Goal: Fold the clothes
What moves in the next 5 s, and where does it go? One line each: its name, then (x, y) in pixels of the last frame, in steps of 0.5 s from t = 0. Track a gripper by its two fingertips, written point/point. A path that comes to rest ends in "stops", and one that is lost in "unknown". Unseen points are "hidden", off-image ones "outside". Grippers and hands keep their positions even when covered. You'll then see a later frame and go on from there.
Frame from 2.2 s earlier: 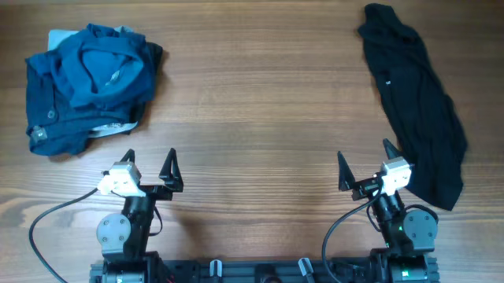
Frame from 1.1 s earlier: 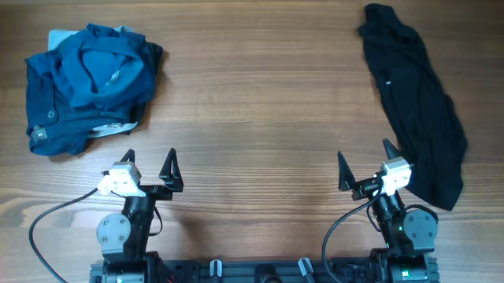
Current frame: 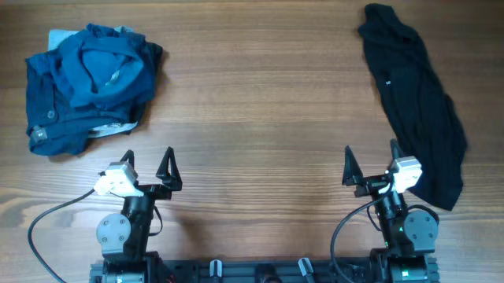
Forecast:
black t-shirt: (417, 110) (417, 110) (417, 110) (417, 110) (400, 108) (355, 105) (311, 101) (290, 94) (268, 88) (214, 98) (203, 106)
robot's left gripper: (132, 151)/(169, 149) (124, 114)/(163, 103) (149, 117)/(183, 106) (180, 81)/(217, 78) (198, 89)/(236, 91) (180, 73)/(222, 74) (140, 83)/(180, 75) (213, 100)/(242, 100) (228, 78)/(228, 78) (197, 61)/(197, 61) (192, 68)/(192, 68)
robot's right gripper: (349, 148)/(390, 141) (355, 97)/(398, 94) (334, 102)/(370, 104) (414, 124)/(436, 145) (414, 160)/(415, 160) (306, 86)/(306, 86) (255, 87)/(287, 84) (327, 81)/(365, 84) (327, 78)/(364, 81) (305, 66)/(331, 68) (241, 102)/(247, 103)

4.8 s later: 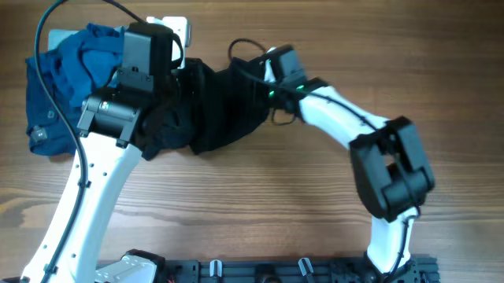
black t-shirt: (203, 106) (203, 106) (203, 106) (207, 108) (227, 117) (248, 125) (260, 130) (260, 130) (260, 130) (291, 118) (291, 119)
robot's left gripper: (193, 66)/(193, 66) (191, 69)/(191, 69) (178, 69)/(178, 68) (178, 72)/(178, 72) (177, 77)/(177, 77) (172, 111)/(172, 111) (160, 131)/(191, 125) (173, 97)/(190, 95) (153, 100)/(156, 99) (163, 92)/(173, 89) (210, 76)/(234, 78)
robot's right gripper: (242, 93)/(263, 95) (272, 102)/(272, 102) (251, 92)/(271, 96) (240, 96)/(257, 100) (280, 94)/(281, 94) (364, 134)/(364, 134) (351, 94)/(372, 103) (308, 68)/(328, 69) (315, 71)/(315, 71) (400, 52)/(400, 52) (395, 64)/(395, 64)

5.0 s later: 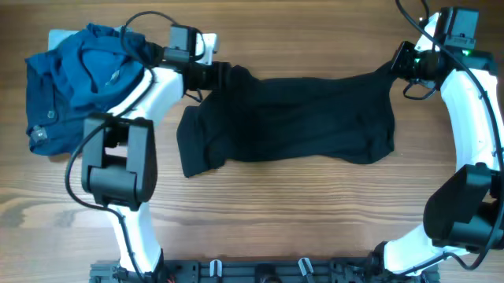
black t-shirt: (291, 119) (291, 119) (291, 119) (283, 111) (267, 97) (264, 119) (275, 112) stops
robot's left gripper: (210, 76)/(234, 78) (222, 86)/(245, 89) (217, 80)/(246, 84) (220, 77)/(220, 77) (154, 28)/(154, 28) (100, 56)/(100, 56) (186, 8)/(188, 8) (155, 49)/(198, 46) (162, 127)/(197, 117) (191, 166)/(204, 161) (189, 159)/(206, 155)
robot's right gripper: (395, 64)/(395, 64) (392, 70)/(392, 70) (391, 71)/(392, 71) (388, 67)/(388, 67) (442, 62)/(443, 63) (477, 89)/(477, 90) (410, 36)/(410, 36) (398, 41)/(434, 56) (384, 127)/(418, 149) (373, 162)/(390, 173) (374, 161)/(388, 171)

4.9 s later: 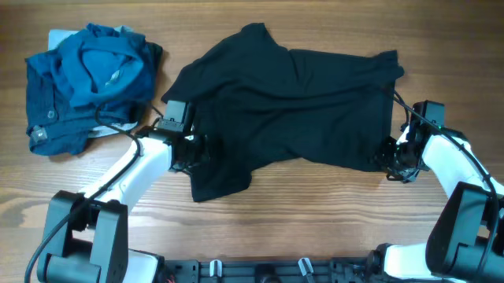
black t-shirt: (277, 110) (277, 110) (269, 113) (274, 121) (276, 124) (276, 124) (276, 124) (276, 124) (273, 122) stops
robot's left gripper: (190, 162)/(210, 156) (196, 155)/(196, 155) (174, 160)/(174, 160) (177, 174)/(177, 174) (182, 177)/(207, 168) (184, 51)/(221, 50) (210, 31)/(237, 38) (203, 58)/(215, 61) (193, 42)/(193, 42) stops
robot's right gripper: (373, 161)/(389, 171) (373, 162)/(383, 168) (376, 169)/(376, 169) (391, 184)/(391, 185) (387, 165)/(406, 187) (396, 75)/(432, 91) (379, 65)/(412, 77) (380, 66)/(413, 77) (375, 60)/(404, 70) (370, 71)/(384, 76) (378, 80)/(382, 82)

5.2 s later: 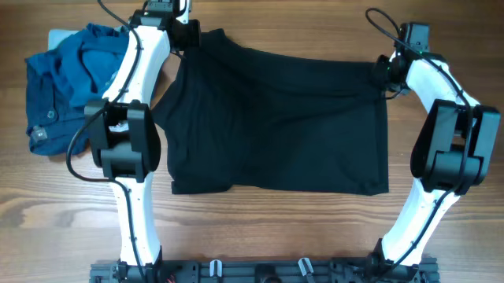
black t-shirt: (271, 121) (268, 110) (269, 106) (269, 106) (269, 106) (269, 106) (269, 106) (269, 108) (271, 105) (272, 101) (274, 100)
robot's left gripper: (192, 39)/(192, 39) (181, 22)/(182, 22) (136, 64)/(176, 55) (173, 146)/(208, 130) (201, 189)/(213, 181) (201, 180)/(201, 180) (193, 174)/(194, 174) (192, 174)/(192, 174) (185, 151)/(185, 151) (199, 105)/(199, 105) (206, 94)/(206, 94)
robot's right gripper: (380, 78)/(382, 79) (392, 53)/(394, 54) (381, 75)/(408, 96) (369, 152)/(396, 175) (348, 163)/(374, 183) (348, 161)/(375, 180) (359, 170)/(375, 183) (367, 172)/(368, 172) (370, 186)/(371, 186) (369, 155)/(369, 155) (368, 132)/(370, 133)

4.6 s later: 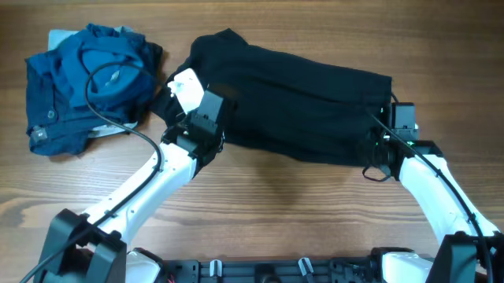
robot's left gripper: (200, 99)/(200, 99) (203, 92)/(205, 91) (181, 93)/(212, 86) (190, 98)/(190, 98) (188, 90)/(192, 89) (212, 9)/(215, 9) (206, 32)/(226, 33) (210, 14)/(236, 14) (215, 28)/(235, 29) (224, 34)/(225, 34) (211, 12)/(211, 12)
robot's right gripper: (369, 150)/(369, 150) (367, 131)/(372, 135) (334, 115)/(364, 120) (305, 137)/(305, 137) (312, 107)/(325, 109) (331, 76)/(361, 83) stops

